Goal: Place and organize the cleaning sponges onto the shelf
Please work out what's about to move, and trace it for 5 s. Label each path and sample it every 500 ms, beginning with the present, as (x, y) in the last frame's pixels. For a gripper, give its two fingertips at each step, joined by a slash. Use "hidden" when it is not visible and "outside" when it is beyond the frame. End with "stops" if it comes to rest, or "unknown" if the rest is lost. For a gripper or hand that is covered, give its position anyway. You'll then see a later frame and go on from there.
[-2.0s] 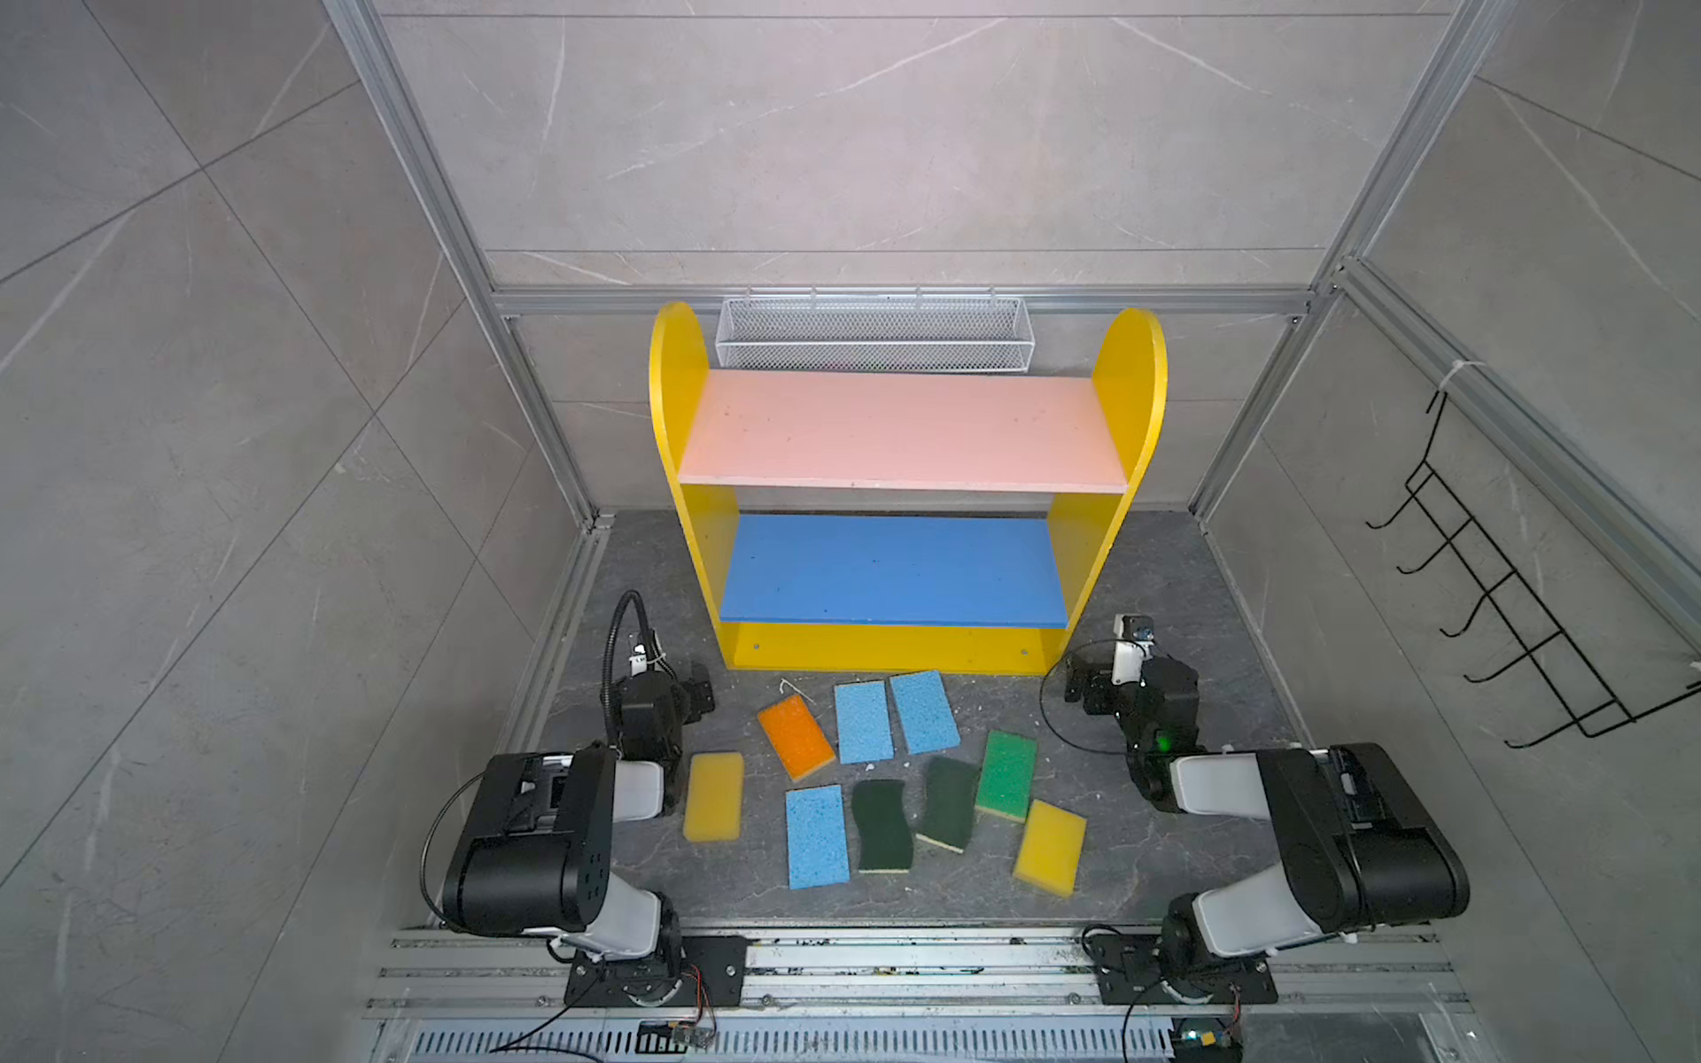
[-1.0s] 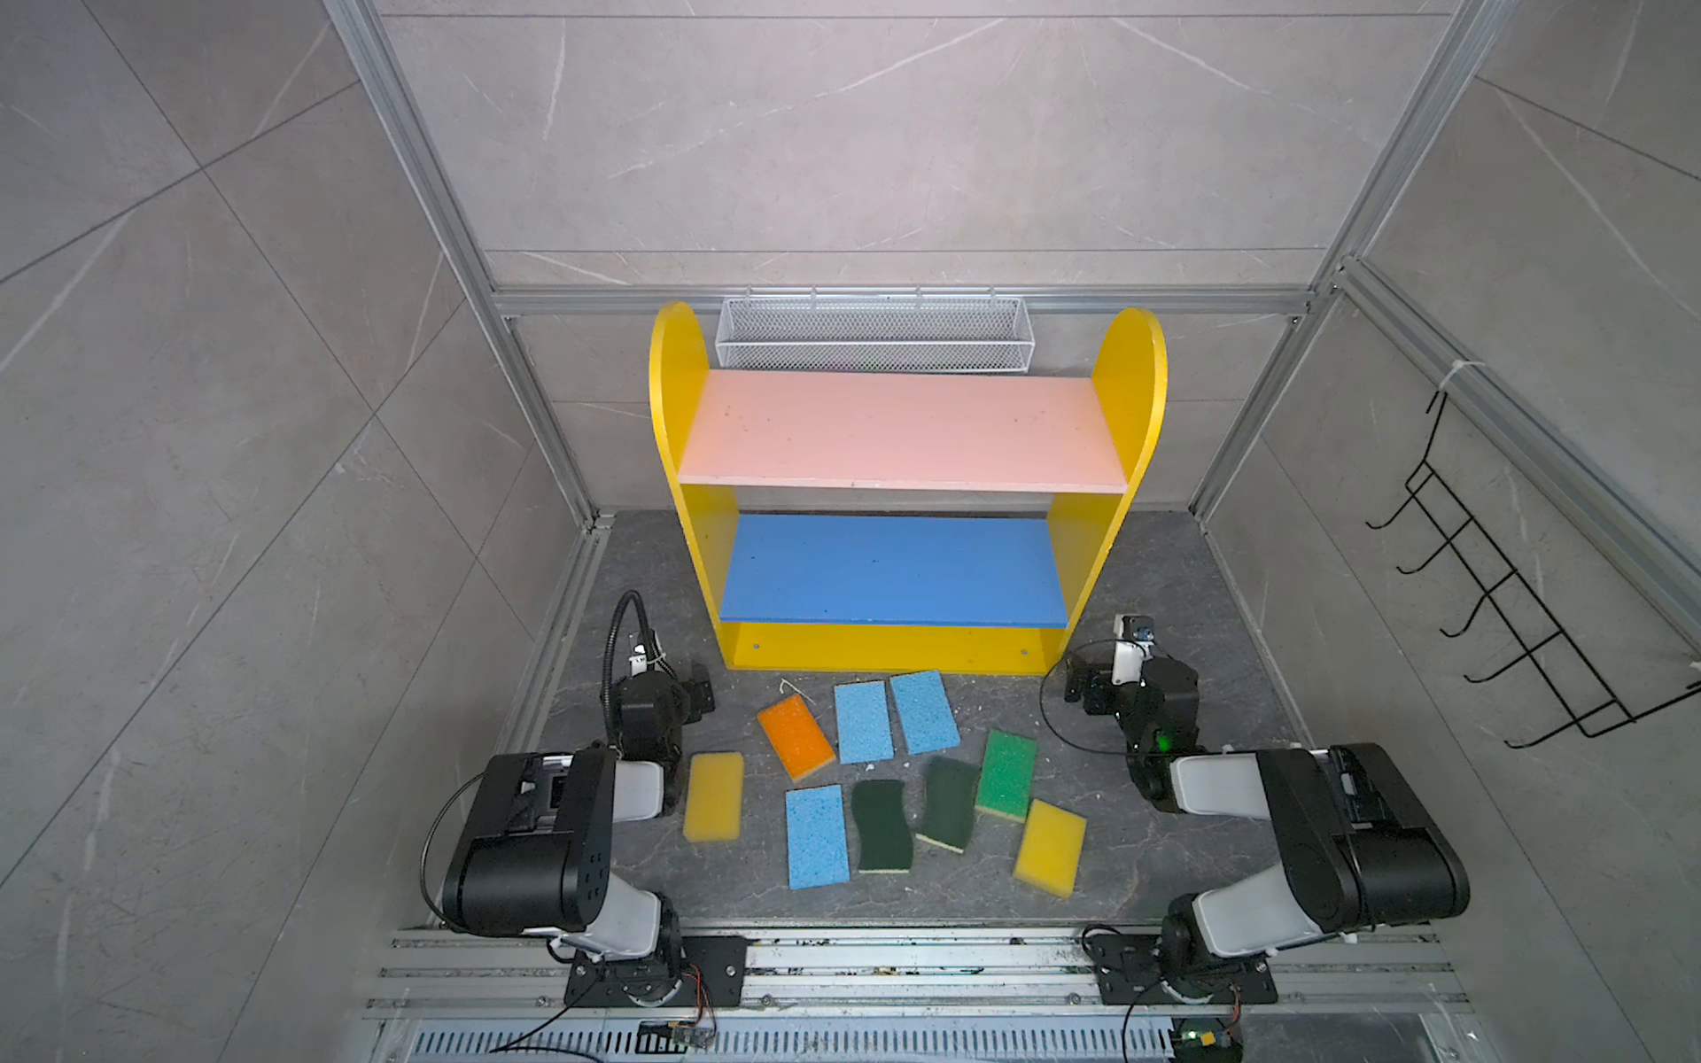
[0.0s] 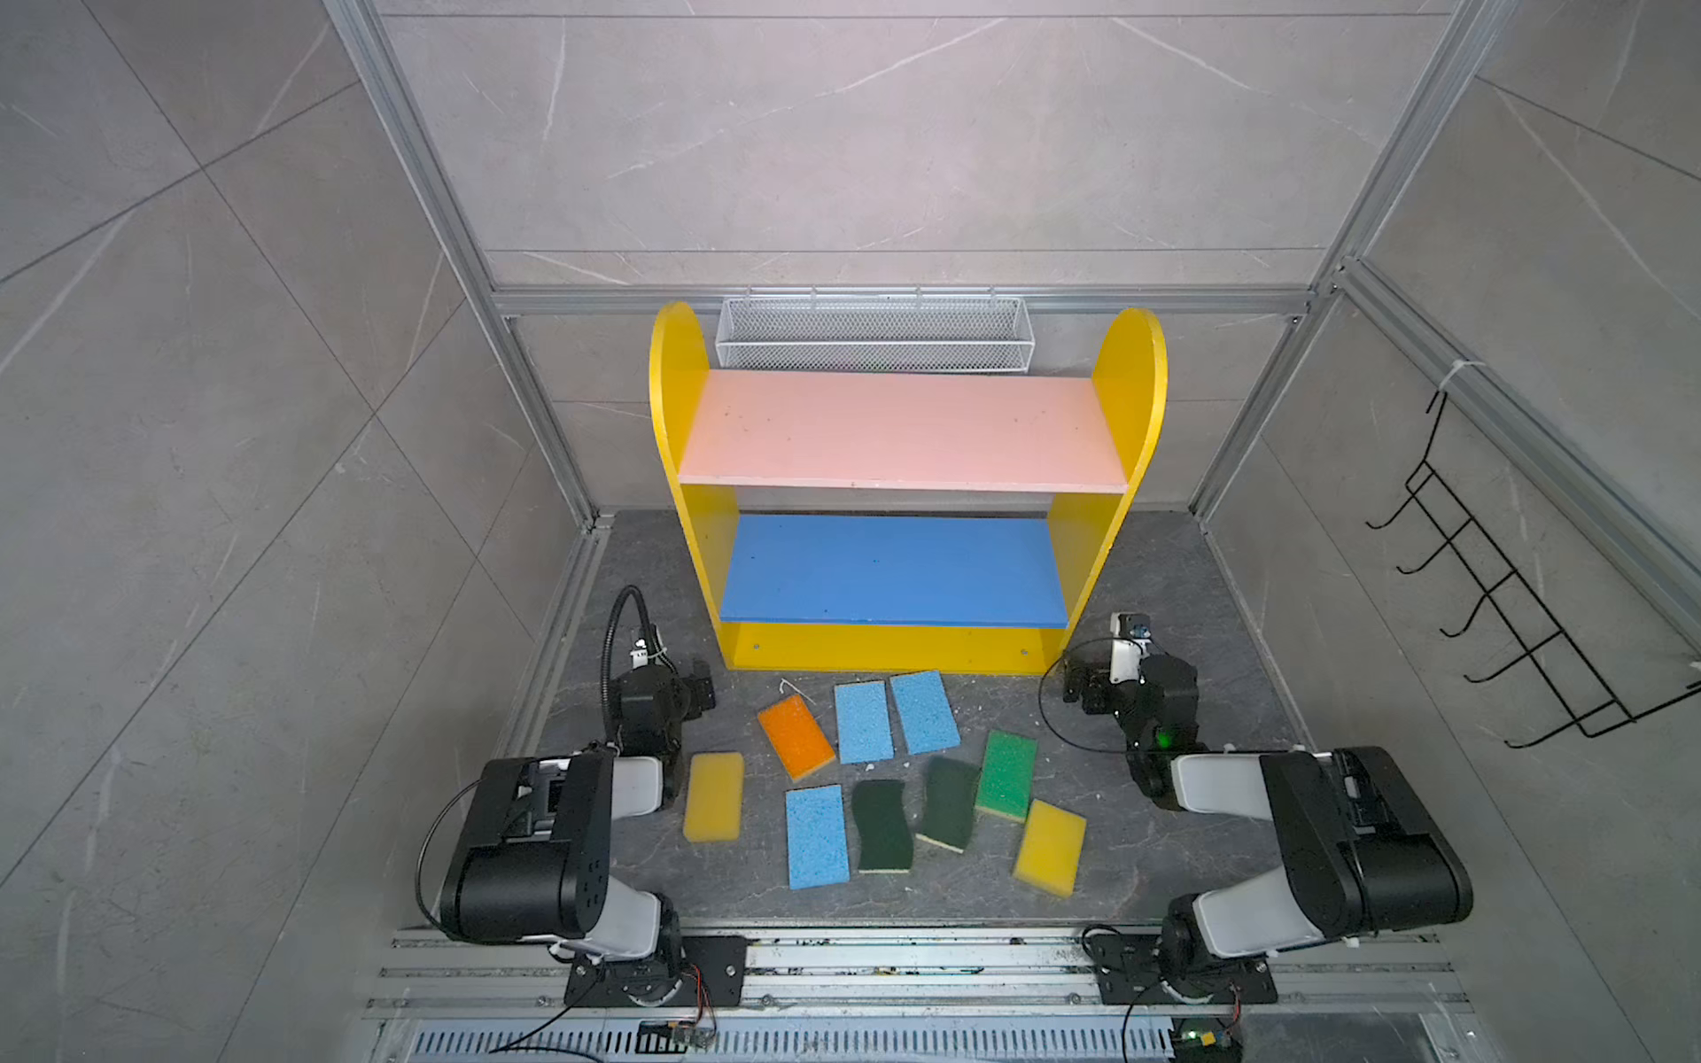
robot's left gripper: (631, 675)/(695, 663) (604, 659)/(672, 637) (579, 688)/(645, 648) (578, 713)/(644, 673) (578, 723)/(645, 683) (585, 727)/(652, 689) (587, 732)/(655, 695) stops
robot's right gripper: (1065, 653)/(1126, 650) (1092, 638)/(1158, 642) (1129, 673)/(1195, 699) (1105, 738)/(1168, 768) (1085, 794)/(1147, 825) (1055, 823)/(1120, 847) (1024, 824)/(1093, 845) (1024, 833)/(1097, 860) (1011, 848)/(1083, 873) (1017, 857)/(1090, 882) (1015, 866)/(1082, 887)

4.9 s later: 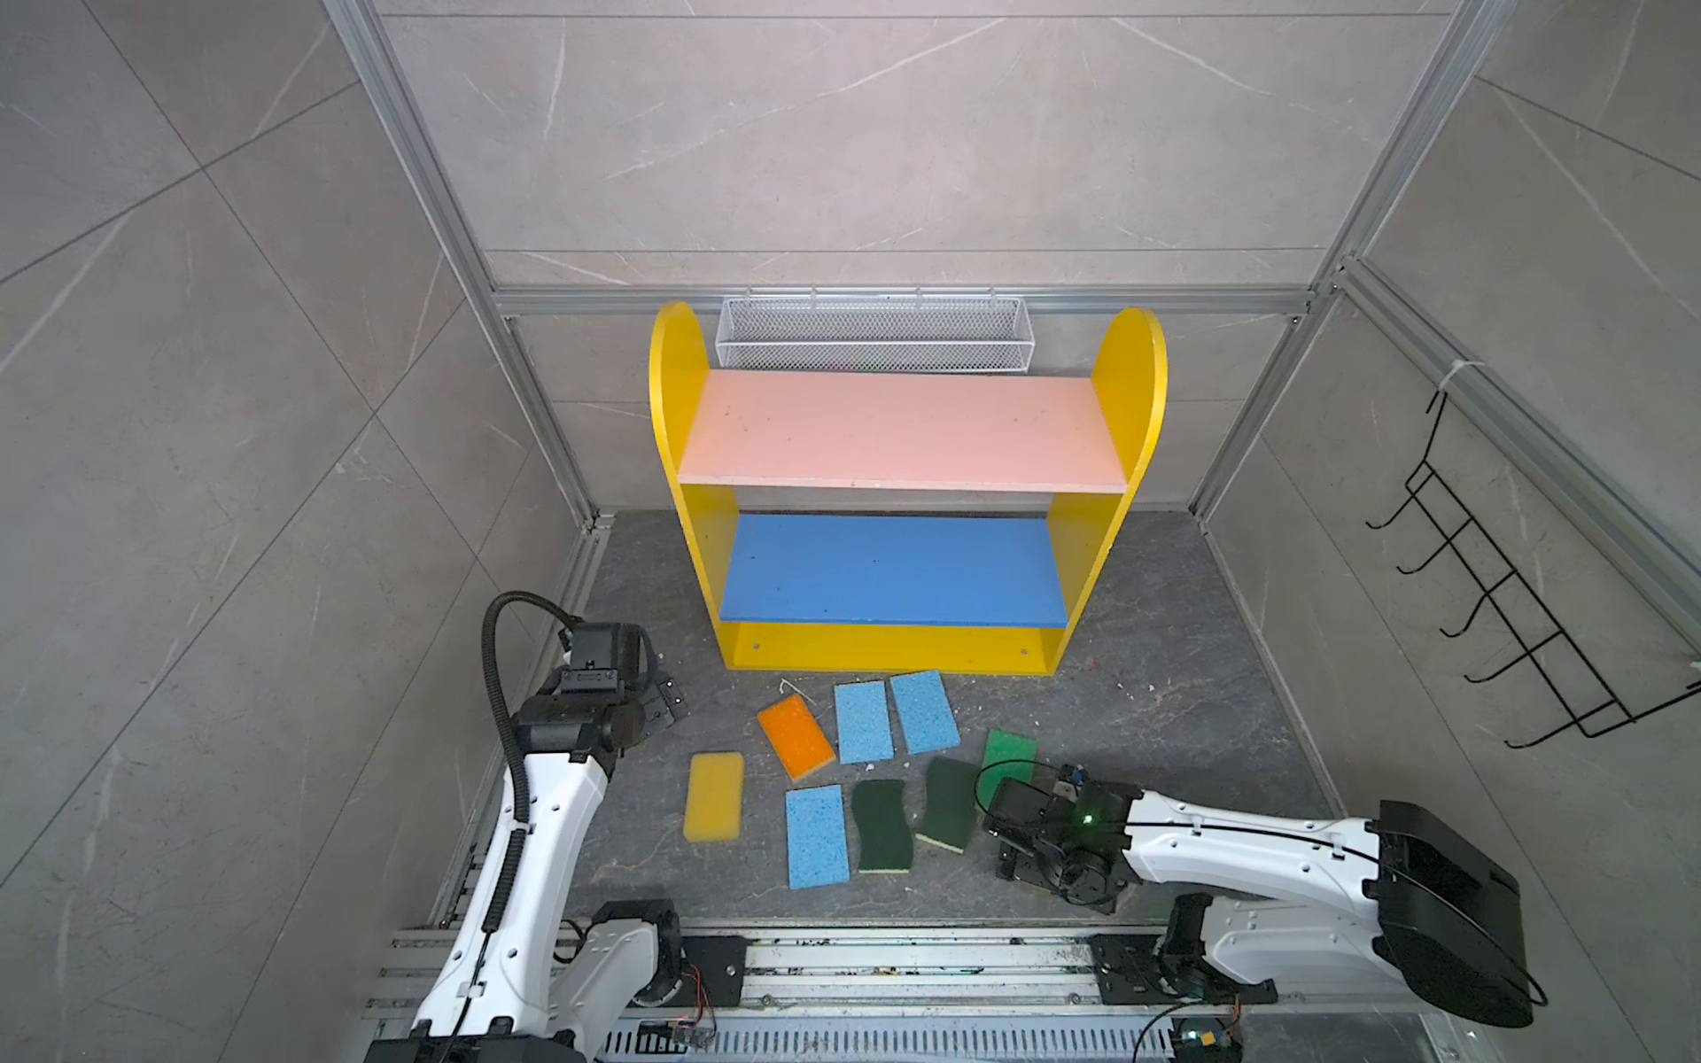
yellow sponge: (1050, 848) hidden hidden (1007, 757) (1004, 687) (1010, 575) (1035, 455) (1051, 394) (1046, 387) (1042, 394) (1039, 404)
robot's right gripper: (1012, 864)/(1080, 886) (1022, 870)/(1077, 884) (1028, 869)/(1076, 875) (1002, 825)/(1049, 822) (984, 726)/(1034, 717) (996, 622)/(1049, 609) (1003, 491)/(1059, 484) (1021, 435)/(1074, 433) (1012, 421)/(1063, 420) (1008, 434)/(1060, 430) (1006, 437)/(1067, 432)

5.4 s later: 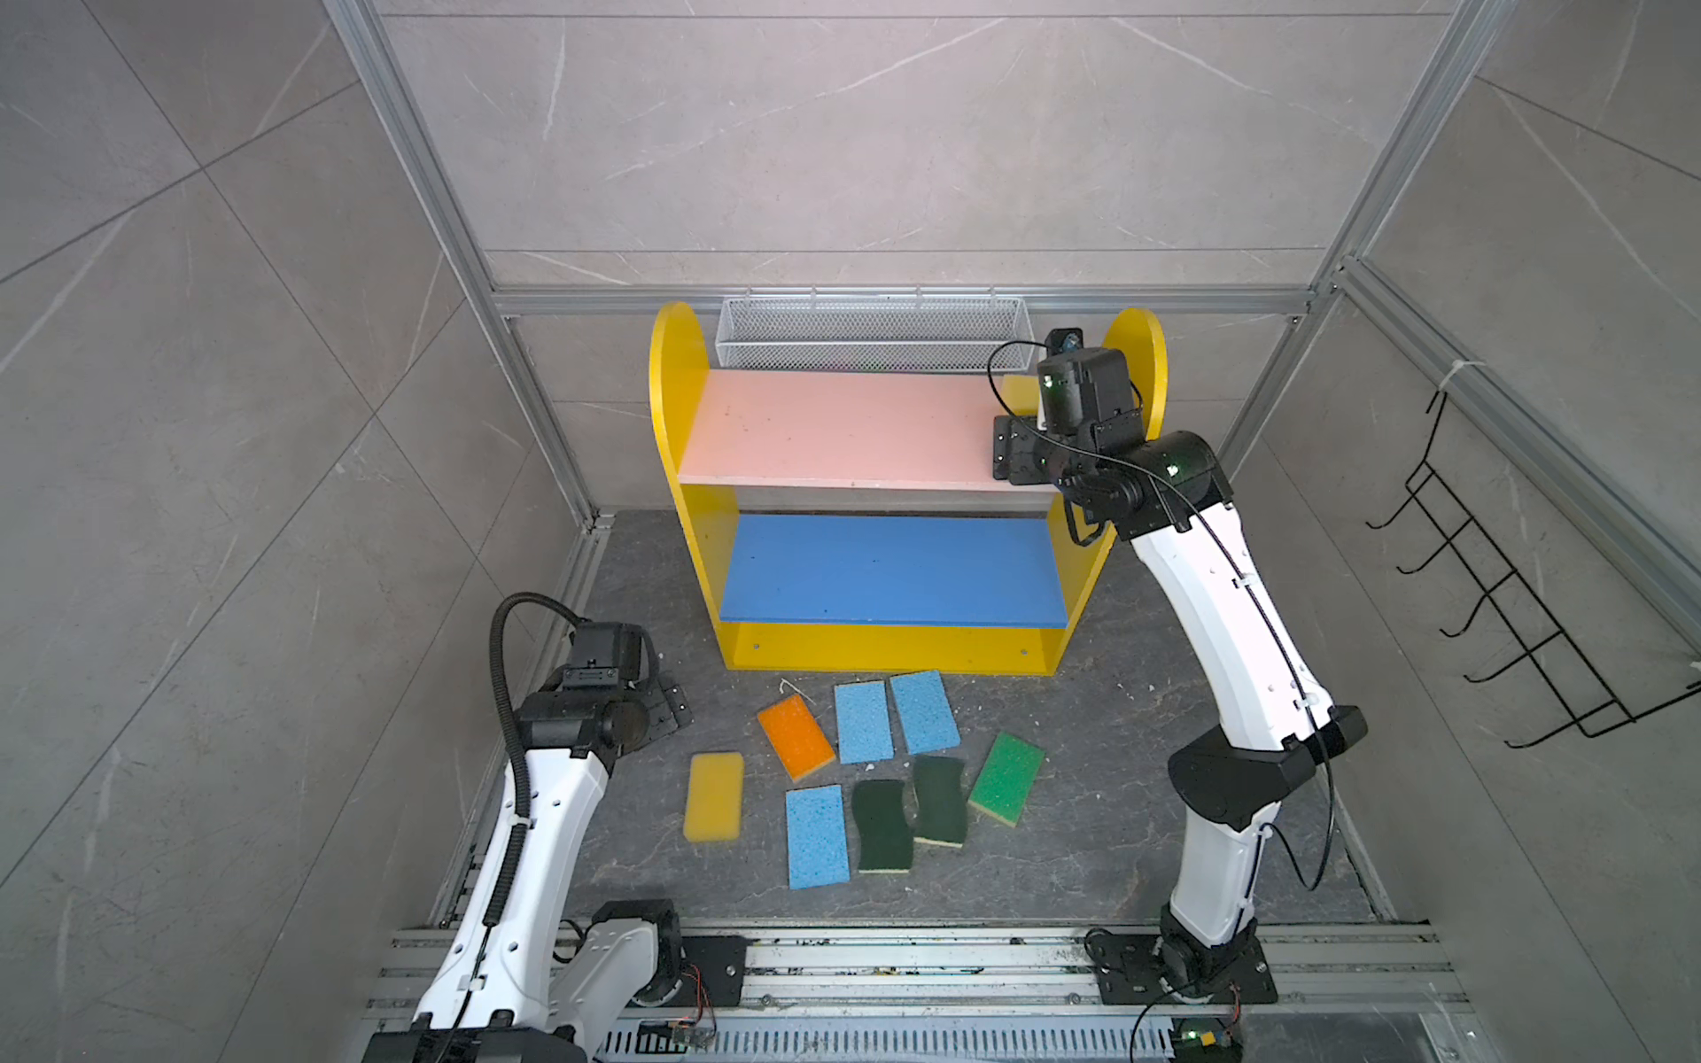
robot's left gripper: (605, 739)/(672, 707) (605, 740)/(672, 707) (605, 740)/(672, 707) (606, 740)/(673, 707) (606, 743)/(673, 709) (632, 750)/(692, 713) (658, 785)/(714, 742) (677, 809)/(738, 773) (692, 829)/(755, 801) (702, 840)/(754, 814) (720, 818)/(766, 797)
robot's right gripper: (1004, 436)/(1073, 431) (1005, 437)/(1079, 431) (1019, 438)/(1095, 433) (1013, 445)/(1091, 438) (1030, 493)/(1110, 482) (1059, 613)/(1135, 607) (1053, 687)/(1128, 684) (1043, 692)/(1117, 688) (1041, 702)/(1113, 698) stops

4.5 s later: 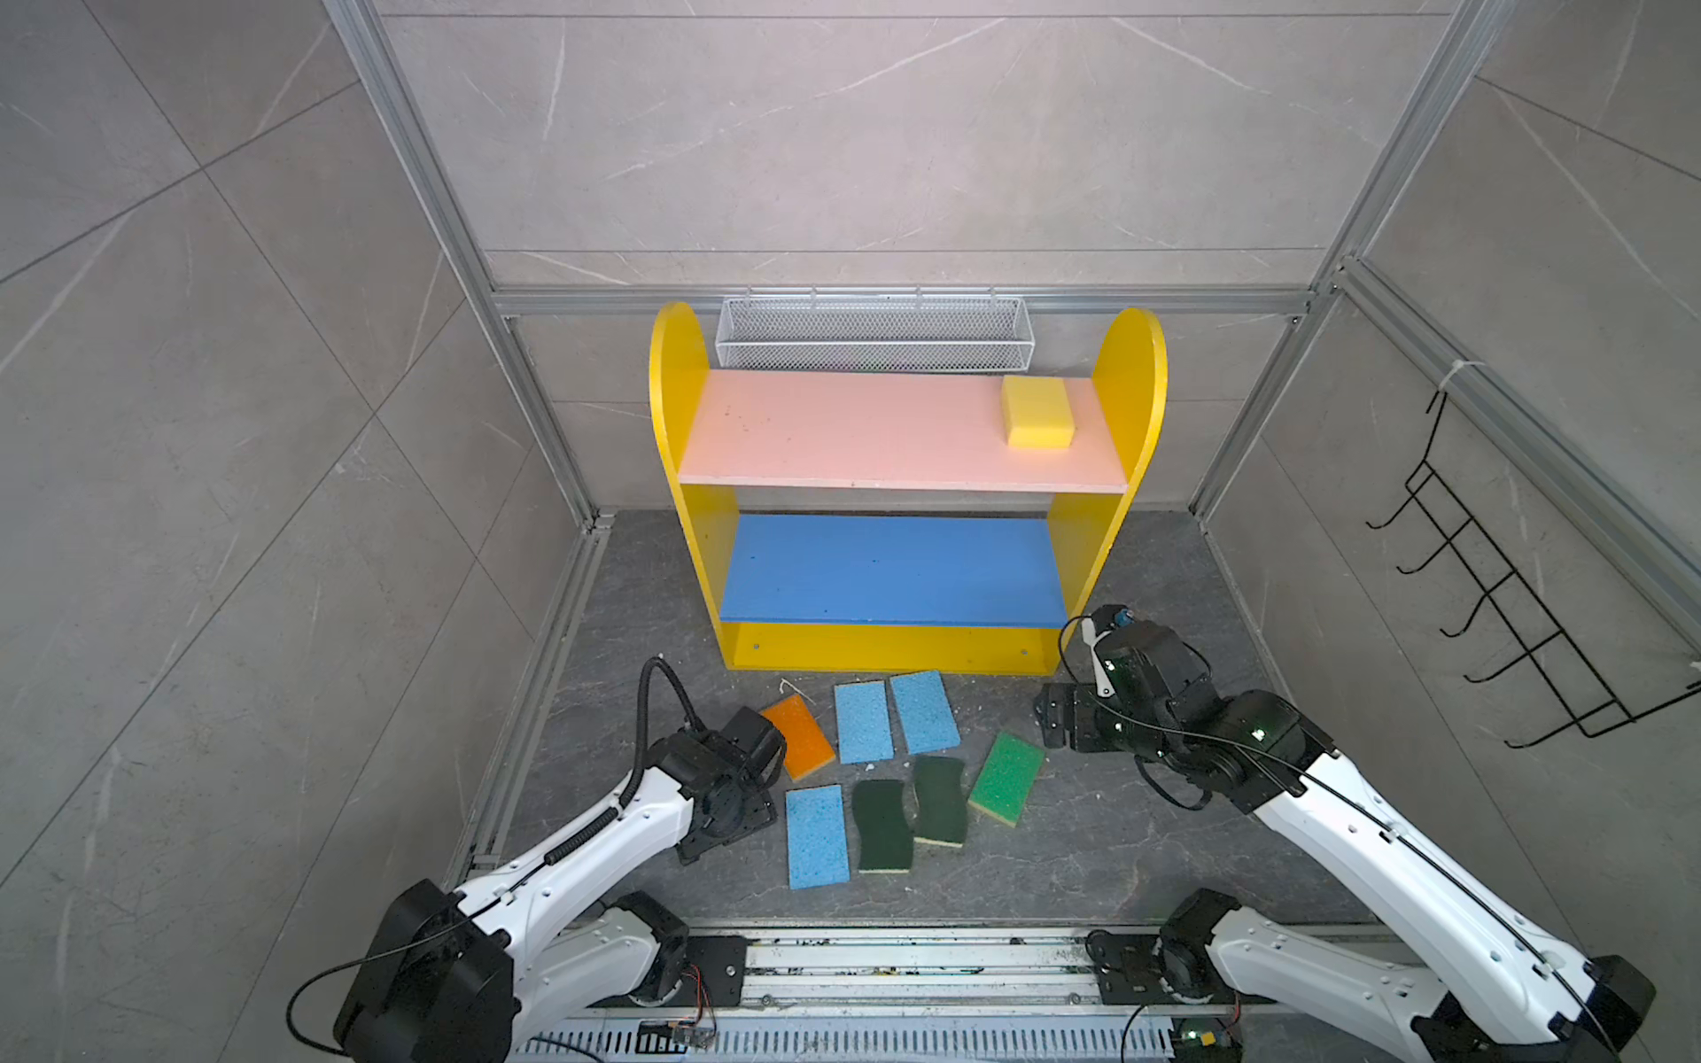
yellow sponge: hidden hidden hidden hidden (739, 760) hidden hidden hidden hidden (747, 545) (787, 465)
robot's left gripper: (702, 840)/(754, 814) (720, 818)/(766, 797) (728, 786)/(782, 764) (706, 796)/(770, 779) (704, 785)/(767, 775) (716, 789)/(775, 777) (726, 796)/(766, 783) (703, 791)/(746, 775) (707, 732)/(754, 723) (721, 606)/(775, 606) (750, 520)/(804, 528)

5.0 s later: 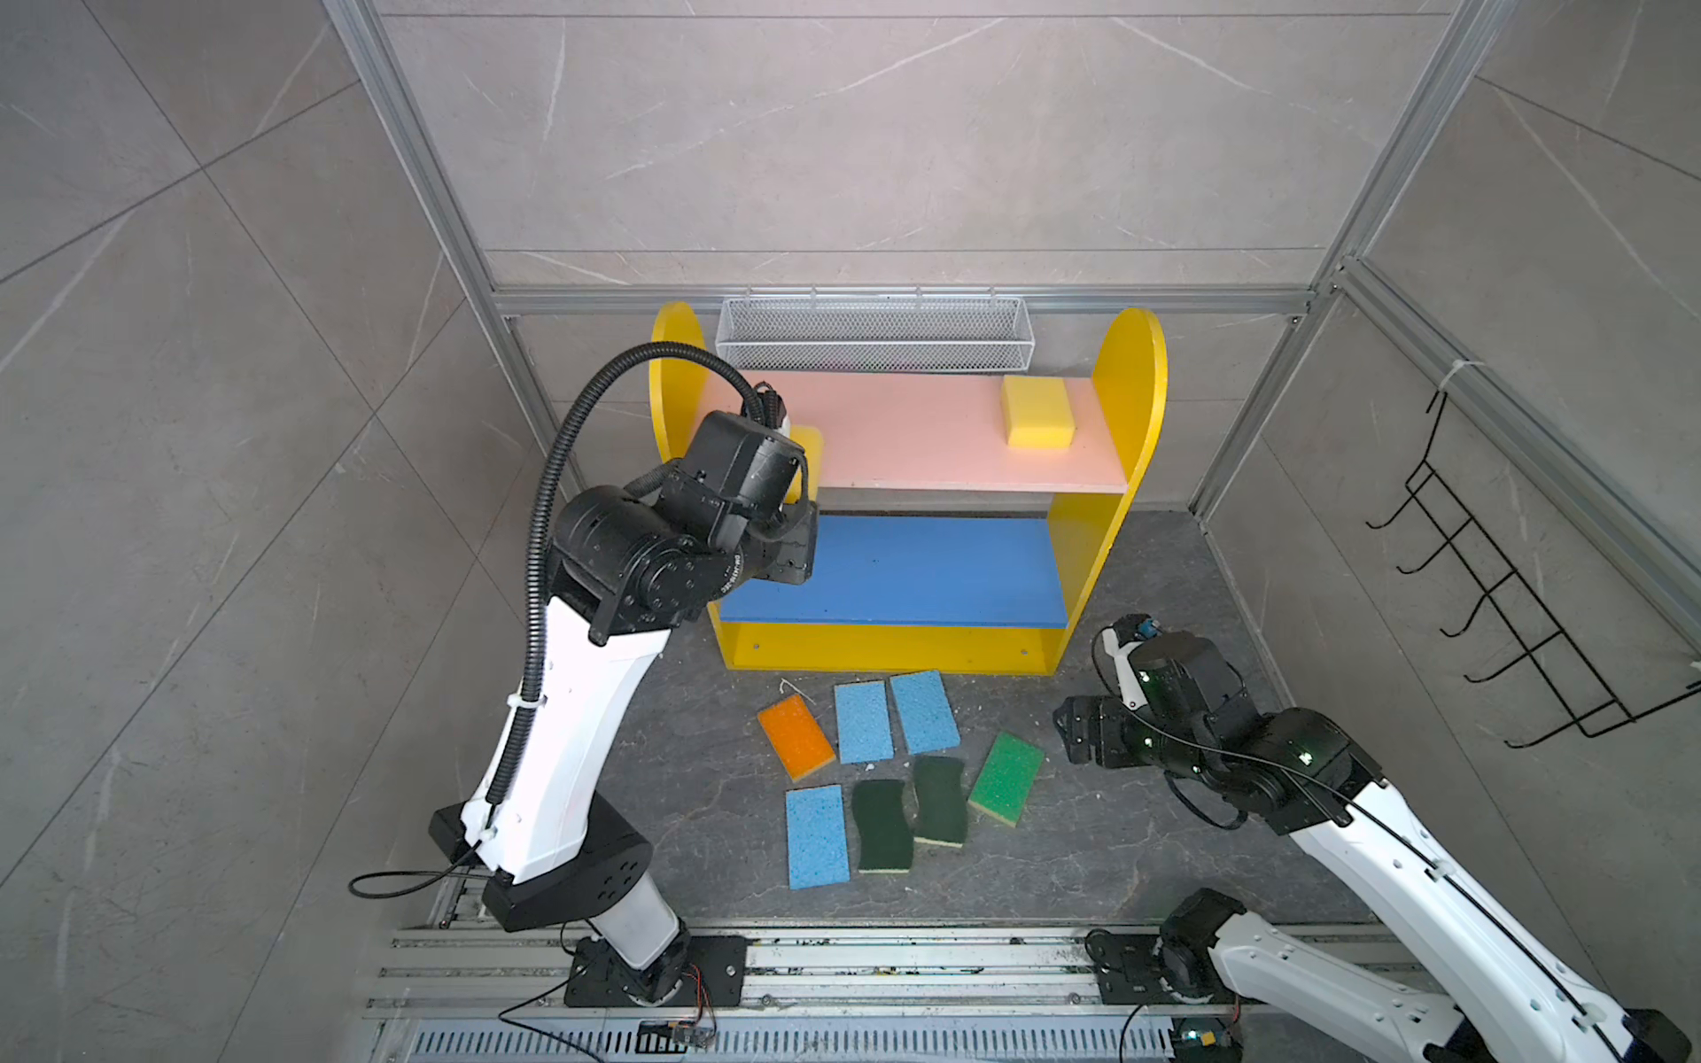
yellow sponge: (787, 465) (772, 403) (781, 388) (776, 391) (776, 398) (776, 404) stops
robot's left gripper: (750, 520)/(804, 528) (748, 460)/(799, 462) (763, 443)/(814, 444) (756, 442)/(807, 443) (752, 442)/(808, 442) (749, 440)/(813, 440) (745, 440)/(808, 439) (746, 440)/(809, 439) (736, 454)/(802, 454) (725, 518)/(794, 519) (669, 612)/(735, 607)

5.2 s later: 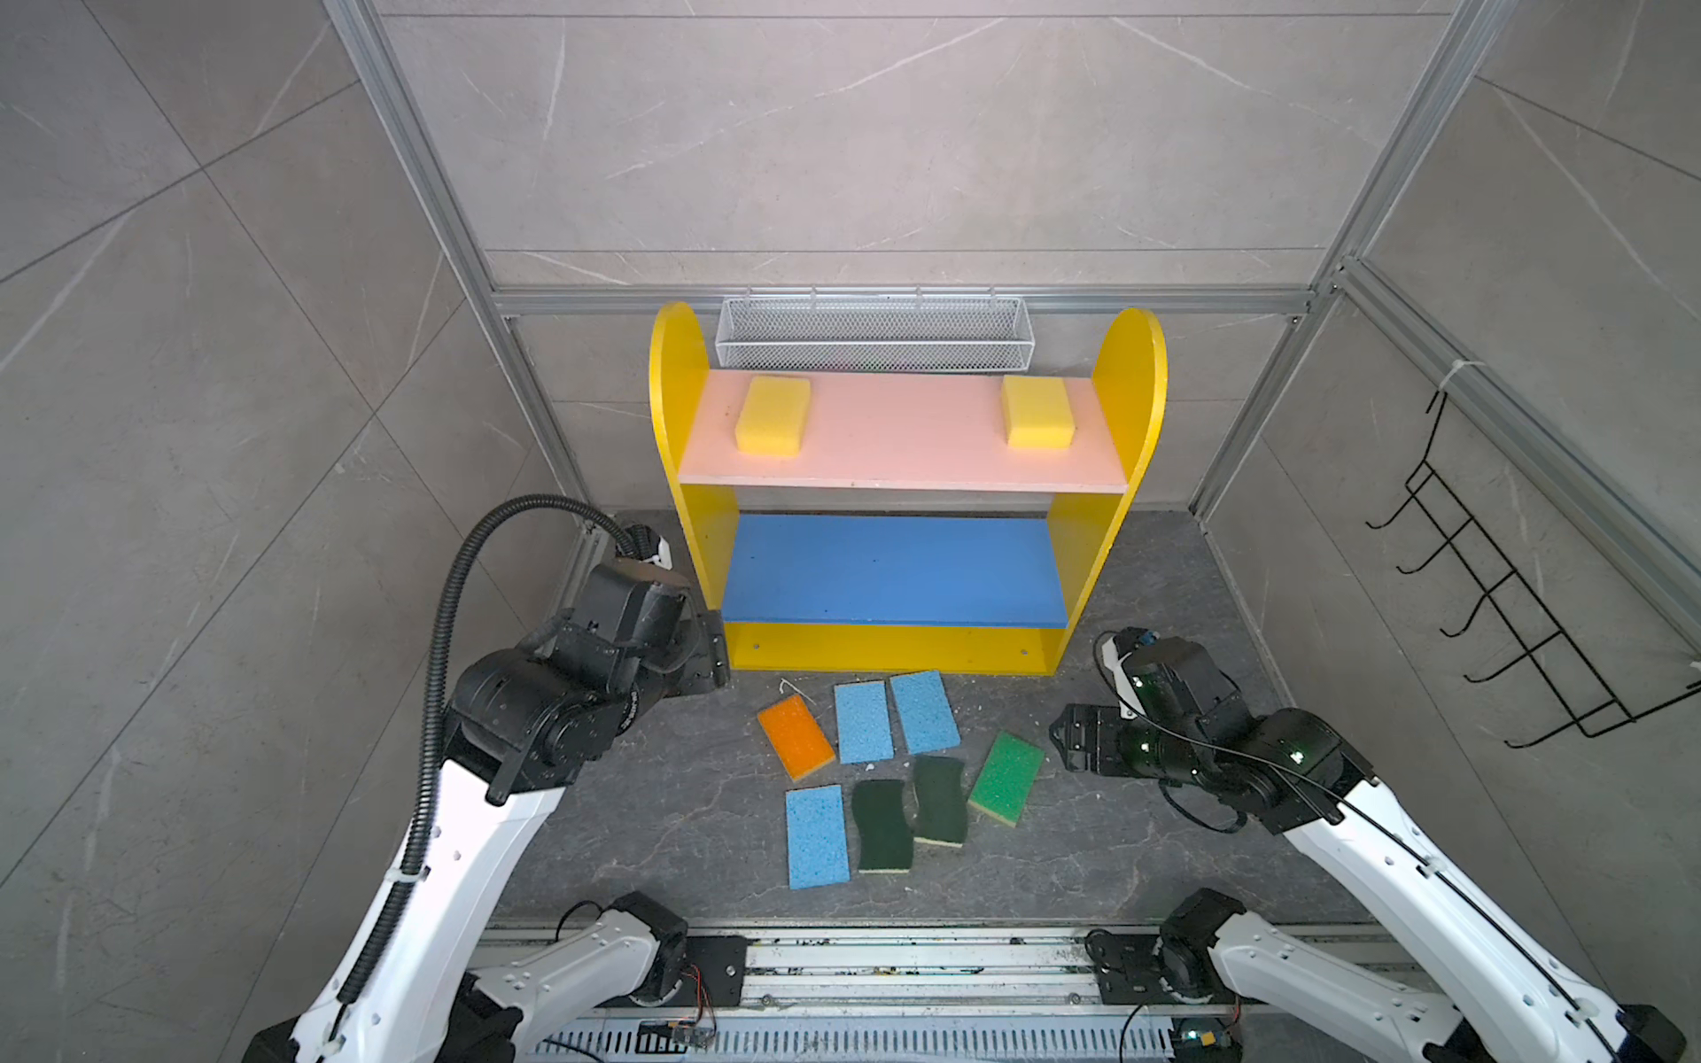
dark green scouring sponge: (938, 800) (938, 800) (938, 800) (938, 800) (938, 800) (938, 800) (938, 800) (938, 800) (938, 793) (936, 746) (927, 649)
robot's left gripper: (655, 643)/(720, 635) (659, 719)/(721, 709) (681, 755)/(738, 739) (684, 756)/(741, 740) (685, 755)/(743, 741) (688, 750)/(746, 738) (691, 751)/(749, 739) (691, 750)/(748, 738) (690, 748)/(748, 735) (683, 730)/(741, 715) (676, 729)/(734, 714)
robot's right gripper: (1052, 733)/(1117, 736) (1015, 767)/(1077, 767) (968, 805)/(1030, 797) (931, 837)/(995, 825) (908, 827)/(974, 818) (913, 809)/(977, 807) (914, 814)/(975, 814) (918, 820)/(973, 820) (929, 821)/(974, 819) (929, 782)/(977, 776) (922, 694)/(973, 682)

